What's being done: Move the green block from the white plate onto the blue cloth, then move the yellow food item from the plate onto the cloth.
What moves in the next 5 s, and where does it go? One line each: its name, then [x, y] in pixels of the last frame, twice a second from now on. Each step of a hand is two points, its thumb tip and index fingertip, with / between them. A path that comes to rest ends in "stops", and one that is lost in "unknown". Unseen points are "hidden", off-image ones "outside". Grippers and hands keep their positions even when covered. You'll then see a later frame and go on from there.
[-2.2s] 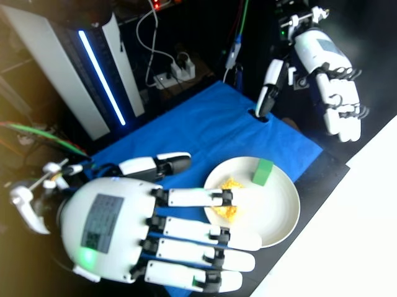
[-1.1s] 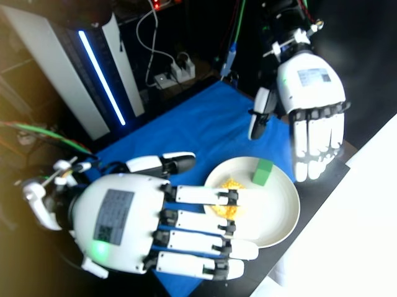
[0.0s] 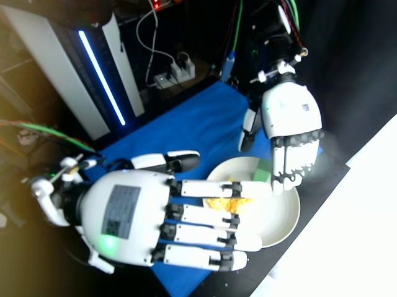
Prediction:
green block: [262, 172] [262, 172] [262, 172] [262, 172] [263, 172] [267, 166] [274, 152] [264, 138] [249, 127] [236, 124] [236, 125]
left robot hand: [198, 159]/[270, 190] [199, 158]/[270, 188] [200, 156]/[270, 184] [200, 155]/[269, 180] [200, 153]/[269, 176] [201, 152]/[270, 173] [201, 152]/[270, 171] [199, 150]/[267, 176] [202, 150]/[268, 173] stops
right robot hand: [242, 151]/[277, 193] [242, 155]/[278, 195] [245, 159]/[279, 198] [245, 163]/[276, 200] [249, 165]/[269, 192] [261, 160]/[269, 175] [267, 147]/[277, 161] [257, 134]/[261, 144] [245, 123]/[244, 132] [234, 119]/[231, 129] [234, 121]/[232, 131]

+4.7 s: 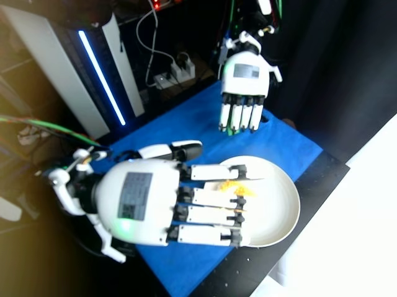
yellow food item: [232, 200] [232, 200] [232, 200] [232, 200] [232, 200] hidden hidden hidden [232, 200] [234, 210] [226, 210]
left robot hand: [201, 148]/[269, 171] [202, 148]/[269, 170] [203, 149]/[269, 170] [202, 149]/[269, 169] [208, 162]/[279, 184] [228, 174]/[294, 187] [240, 178]/[297, 183] [242, 179]/[294, 183] [243, 181]/[292, 184] [238, 189]/[276, 200] [231, 188]/[246, 195]
right robot hand: [232, 119]/[230, 129] [236, 122]/[234, 133] [235, 123]/[234, 135] [226, 113]/[239, 143] [230, 101]/[269, 130] [253, 96]/[322, 118] [265, 97]/[344, 117] [265, 98]/[344, 118] [265, 99]/[344, 118] [265, 99]/[343, 118] [265, 100]/[341, 120]

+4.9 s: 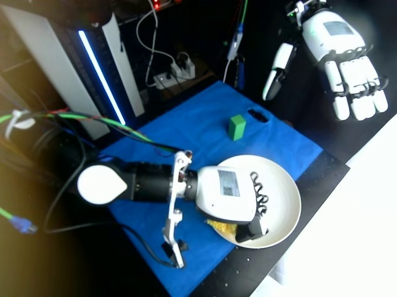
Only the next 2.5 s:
yellow food item: [228, 216] [216, 188] [195, 175] [172, 166] [192, 161] [192, 166]
left robot hand: [234, 193]/[249, 200] [218, 167]/[233, 173] [197, 157]/[212, 160] [174, 151]/[189, 152] [176, 144]/[215, 121] [146, 127]/[210, 110]
right robot hand: [265, 100]/[342, 119] [261, 101]/[336, 124] [259, 102]/[332, 126] [258, 103]/[329, 128] [258, 103]/[328, 129] [249, 94]/[322, 118]

